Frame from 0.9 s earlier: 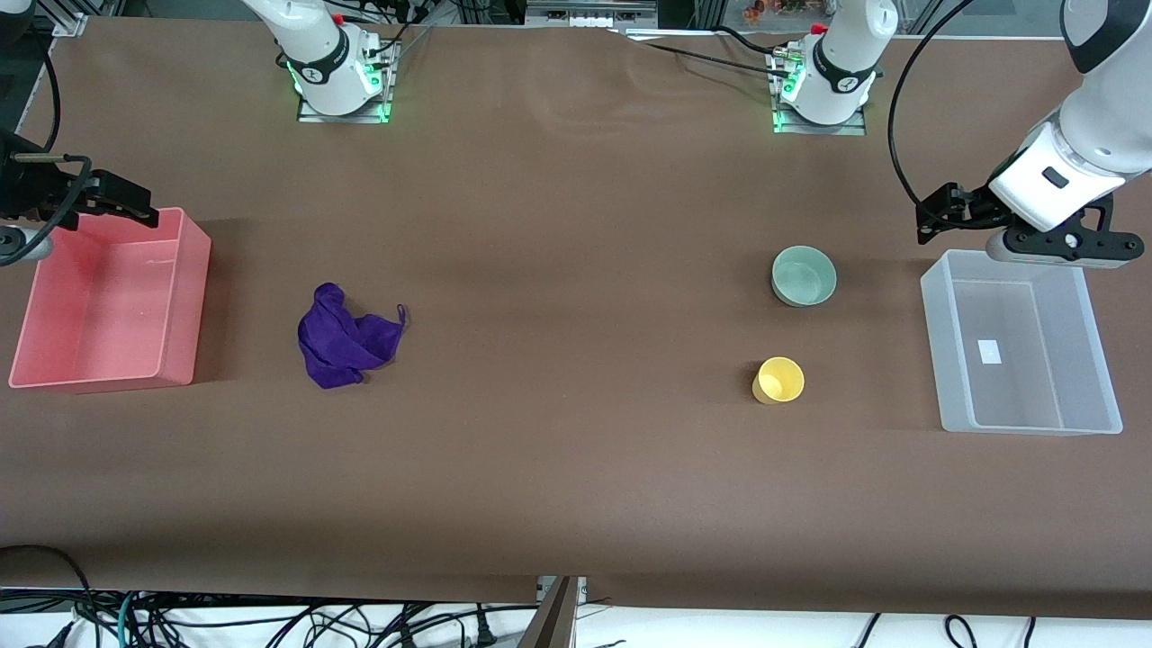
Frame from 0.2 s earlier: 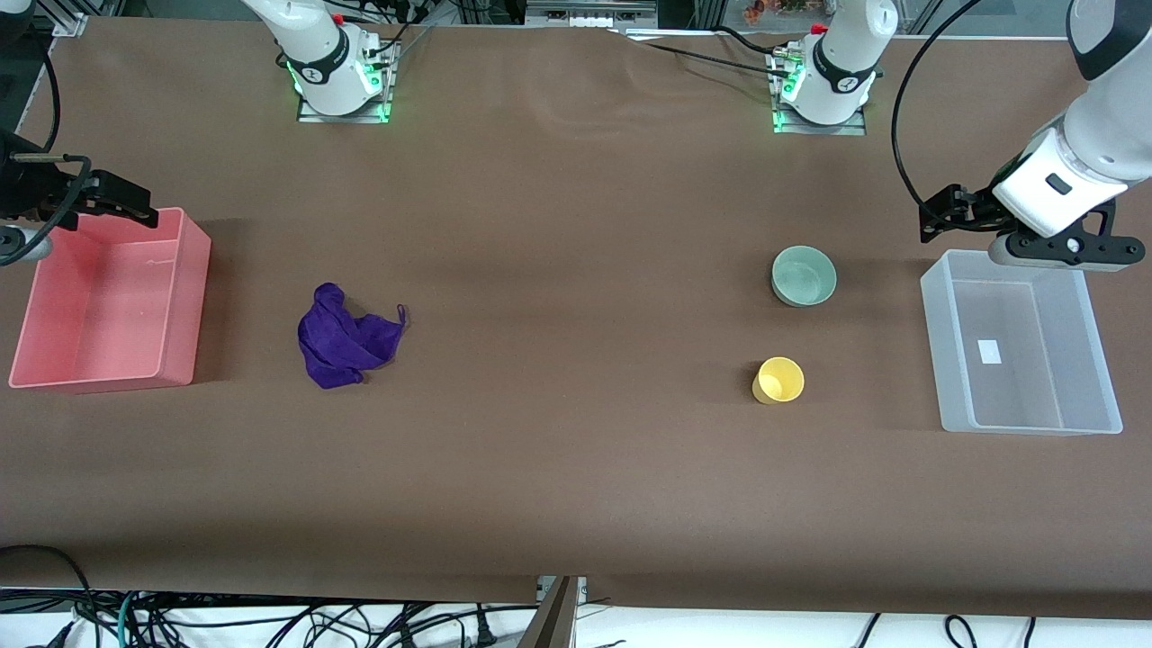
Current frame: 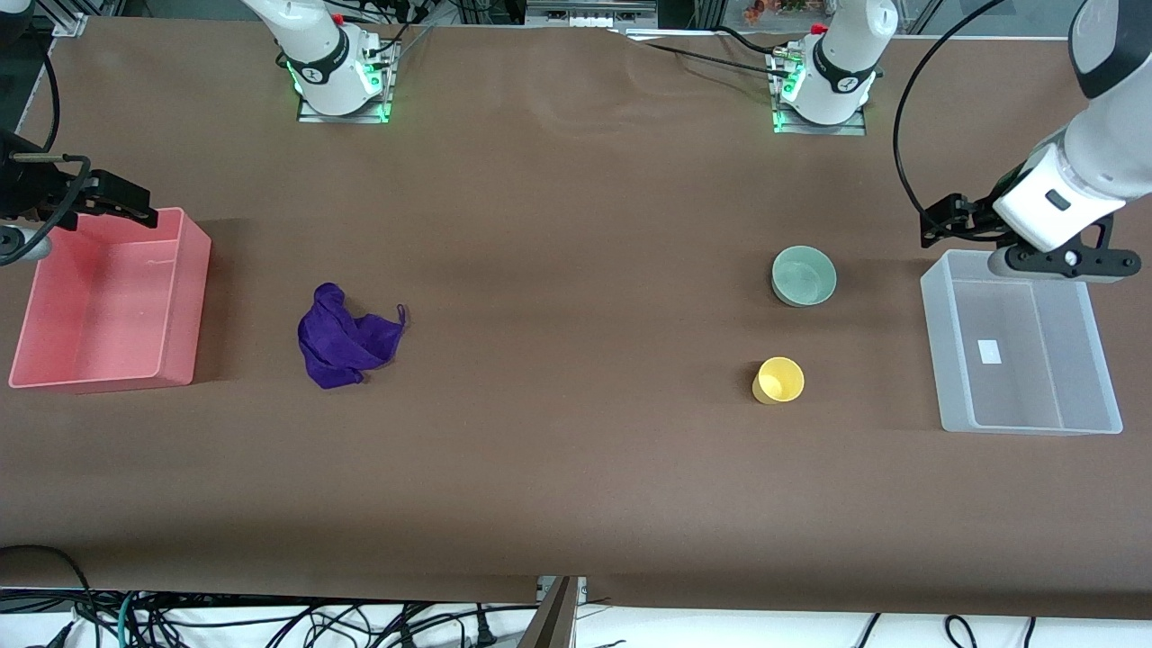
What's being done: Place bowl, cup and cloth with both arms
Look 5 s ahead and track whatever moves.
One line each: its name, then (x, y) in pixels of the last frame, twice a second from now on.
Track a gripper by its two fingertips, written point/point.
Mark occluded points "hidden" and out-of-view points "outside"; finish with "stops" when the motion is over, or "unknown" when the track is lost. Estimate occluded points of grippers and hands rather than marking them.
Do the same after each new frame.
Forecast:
green bowl: (803, 275) (803, 275) (803, 275) (803, 275) (840, 278) (891, 283) (942, 287) (974, 301) (979, 312) (976, 320) (979, 322)
purple cloth: (346, 337) (346, 337) (346, 337) (346, 337) (327, 340) (301, 345) (275, 350) (142, 294) (106, 278) (131, 290) (131, 290)
robot's left gripper: (924, 240)/(993, 245) (882, 267)/(942, 274) (832, 288)/(874, 316) (796, 290)/(820, 320) (811, 307)/(813, 311) (857, 315)/(858, 317) (956, 315)/(957, 317) (993, 337)/(994, 339) (1005, 342)/(1006, 344) (997, 340)/(1002, 347) (1000, 335)/(1037, 373)
robot's right gripper: (78, 223)/(152, 220) (77, 223)/(151, 220) (92, 246)/(163, 244) (200, 337)/(256, 333) (289, 356)/(337, 348) (319, 351)/(359, 342) (306, 356)/(312, 355) (88, 287)/(94, 285) (95, 267)/(101, 266) (62, 296)/(97, 287) (61, 290)/(128, 273)

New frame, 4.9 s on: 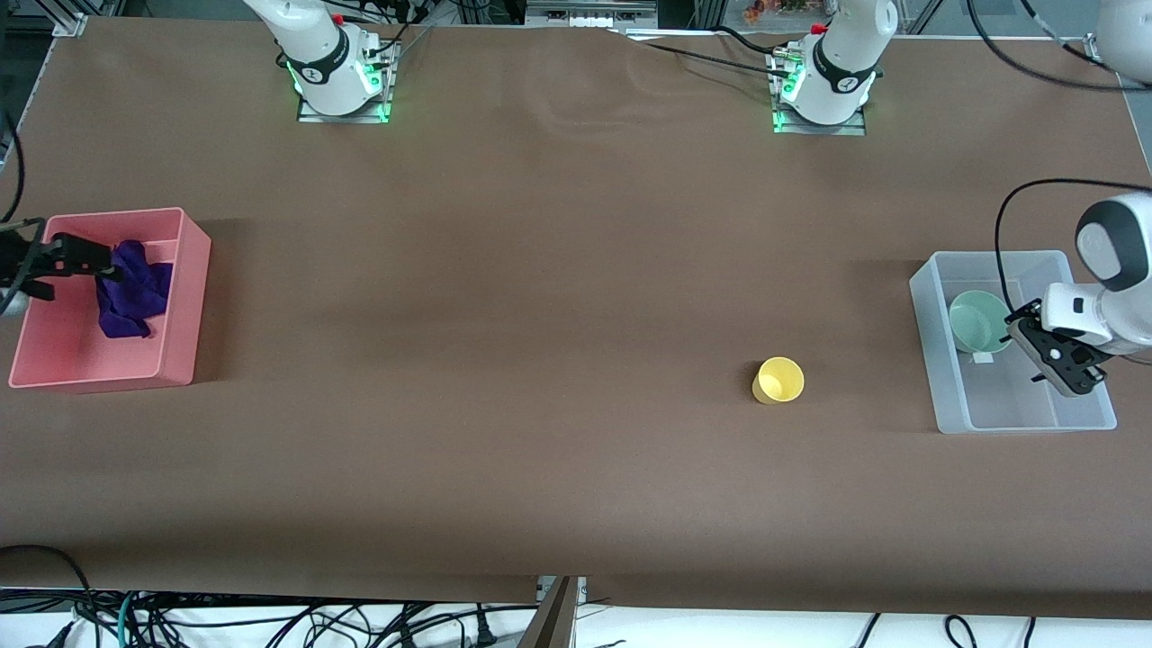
yellow cup: (778, 380) (778, 380) (778, 380) (778, 379) (813, 358) (880, 340) (963, 324) (997, 317) stops
robot's left gripper: (1006, 341)/(1036, 375) (876, 324)/(927, 347) (782, 383)/(825, 389) (787, 390)/(800, 391) (805, 373)/(807, 373) (949, 336)/(950, 336) (1053, 327)/(1055, 328) (1022, 329)/(1029, 334) (992, 325)/(1035, 348) (929, 268)/(990, 275) (921, 211)/(991, 213)
robot's right gripper: (55, 293)/(120, 276) (24, 263)/(101, 245) (58, 240)/(132, 234) stops

